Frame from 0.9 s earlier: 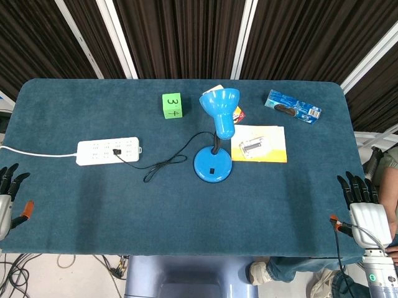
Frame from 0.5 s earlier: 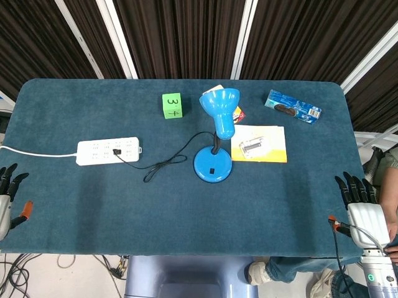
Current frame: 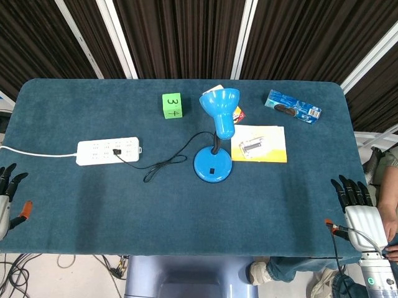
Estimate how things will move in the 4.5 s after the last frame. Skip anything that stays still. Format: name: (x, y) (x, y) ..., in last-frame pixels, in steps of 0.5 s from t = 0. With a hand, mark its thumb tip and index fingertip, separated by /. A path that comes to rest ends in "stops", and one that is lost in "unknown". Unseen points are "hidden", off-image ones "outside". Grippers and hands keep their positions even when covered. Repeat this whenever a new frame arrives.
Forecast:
left robot hand: (29, 201)/(27, 174) (29, 201)/(27, 173) (27, 200)/(25, 173) (26, 200)/(24, 172) (25, 199)/(22, 172) (25, 199)/(21, 172) (24, 199)/(21, 171) (23, 198)/(19, 171) (22, 198)/(18, 170) (21, 198)/(17, 170)
right robot hand: (326, 220)/(331, 180) (306, 220)/(305, 182) (265, 210)/(254, 181) (232, 202)/(220, 176) (218, 199)/(207, 173) (221, 197)/(210, 171) (221, 195)/(211, 170) (222, 196)/(211, 171) (223, 198)/(211, 171) (232, 192)/(223, 163)

